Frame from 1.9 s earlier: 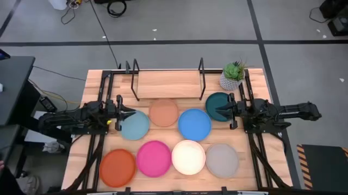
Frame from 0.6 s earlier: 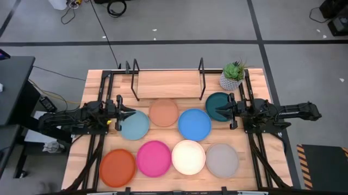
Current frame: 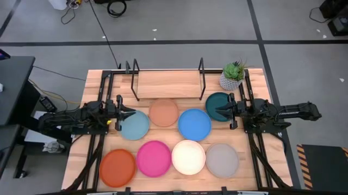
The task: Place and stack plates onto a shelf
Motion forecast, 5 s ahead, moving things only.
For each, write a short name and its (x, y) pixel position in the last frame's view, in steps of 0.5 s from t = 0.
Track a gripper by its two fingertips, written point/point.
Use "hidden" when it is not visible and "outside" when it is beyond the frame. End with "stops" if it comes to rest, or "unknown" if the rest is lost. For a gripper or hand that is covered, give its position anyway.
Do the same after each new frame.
bright blue plate: (195, 125) (195, 125) (195, 125) (195, 125) (195, 125) (195, 124) (195, 124) (194, 122) (190, 112) (186, 101) (183, 91)
robot's left gripper: (136, 110)/(136, 112) (136, 110)/(136, 112) (134, 109)/(134, 110) (129, 105)/(129, 107) (129, 104)/(129, 106) (129, 104)/(129, 106) (130, 105)/(130, 107) (131, 104)/(131, 106) (131, 104)/(131, 106) (131, 105)/(131, 107) (134, 107)/(134, 109)
robot's right gripper: (215, 111)/(215, 109) (215, 111)/(215, 109) (219, 107)/(218, 105) (210, 114)/(210, 112) (205, 127)/(205, 124) (205, 135)/(203, 129) (206, 139)/(204, 134) (207, 137)/(205, 134) (200, 138)/(200, 137) (193, 124)/(192, 124) (190, 104)/(190, 103)

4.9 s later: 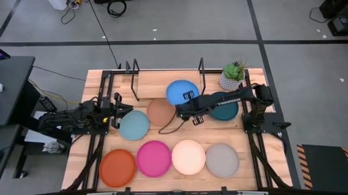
bright blue plate: (183, 93) (185, 84) stops
dark teal plate: (223, 106) (223, 106) (223, 106) (223, 106) (223, 106) (223, 106) (223, 107) (223, 108) (222, 109) (201, 105) (184, 98)
robot's right gripper: (191, 107)/(190, 106) (191, 99)/(191, 98) (191, 98)/(191, 96) (191, 97)/(191, 94) (193, 113)/(193, 109) (207, 118)/(208, 113) (216, 120)/(217, 116) (221, 121)/(223, 118) (220, 125)/(221, 125) (204, 129)/(204, 128) (193, 111)/(193, 110)

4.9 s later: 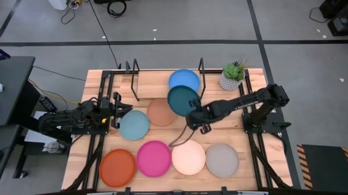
dark teal plate: (184, 101) (185, 85) (185, 82) stops
robot's left gripper: (133, 106)/(133, 108) (133, 106)/(133, 108) (133, 106)/(133, 108) (133, 106)/(133, 108) (133, 106)/(133, 108) (133, 106)/(133, 108) (129, 103)/(129, 105) (135, 103)/(135, 105) (145, 103)/(146, 105) (159, 106)/(159, 108) (165, 112)/(166, 119)
robot's right gripper: (194, 115)/(194, 115) (194, 98)/(194, 97) (193, 94)/(192, 92) (190, 99)/(190, 97) (189, 121)/(188, 118) (195, 132)/(194, 129) (197, 128)/(196, 124) (193, 121)/(192, 118) (194, 113)/(194, 110) (198, 112)/(199, 109) (199, 114)/(199, 111)

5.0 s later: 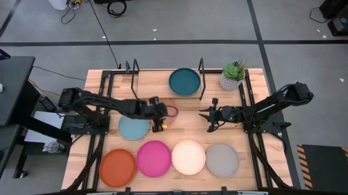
salmon plate: (162, 112) (162, 112) (162, 112) (166, 113) (163, 96) (160, 88) (157, 86) (154, 84) stops
robot's left gripper: (165, 112)/(166, 119) (167, 121)/(167, 126) (165, 121)/(166, 126) (170, 128)/(170, 128) (171, 119)/(171, 119) (159, 99)/(159, 99) (157, 92)/(157, 92) (159, 95)/(159, 96) (164, 97)/(165, 100) (153, 118)/(155, 122) (146, 125)/(149, 127)

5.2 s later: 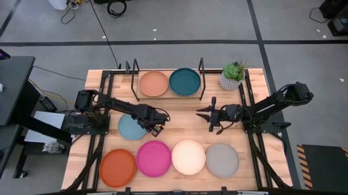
pale blue plate: (133, 125) (132, 125) (151, 122) (154, 102) (158, 83) (156, 82) (154, 82) stops
robot's left gripper: (146, 126)/(149, 128) (146, 129)/(147, 129) (158, 132)/(158, 132) (168, 114)/(168, 114) (161, 97)/(161, 98) (157, 94)/(157, 95) (156, 92)/(157, 94) (160, 100)/(161, 103) (144, 86)/(145, 88) (142, 87)/(143, 88) (142, 89)/(142, 91)
robot's right gripper: (196, 114)/(196, 111) (195, 114)/(196, 111) (195, 113)/(195, 110) (196, 115)/(196, 112) (197, 122)/(197, 119) (198, 123)/(198, 120) (198, 122)/(198, 119) (197, 120)/(197, 117) stops

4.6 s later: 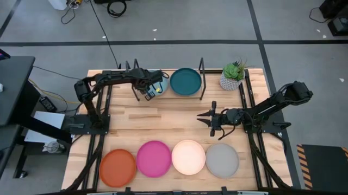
robot's left gripper: (142, 88)/(143, 89) (142, 88)/(142, 90) (146, 84)/(147, 86) (155, 85)/(156, 87) (158, 86)/(159, 87) (158, 102)/(158, 103) (157, 141)/(158, 143) (144, 153)/(147, 155) (139, 177)/(143, 177) (132, 180)/(136, 181) (130, 175)/(131, 176)
robot's right gripper: (197, 119)/(197, 115) (197, 119)/(197, 116) (197, 119)/(197, 116) (197, 119)/(197, 116) (197, 119)/(197, 116) (197, 119)/(197, 116) (197, 117)/(197, 114) (197, 125)/(196, 122) (198, 128)/(197, 125) (199, 131)/(197, 128) (199, 131)/(198, 128)

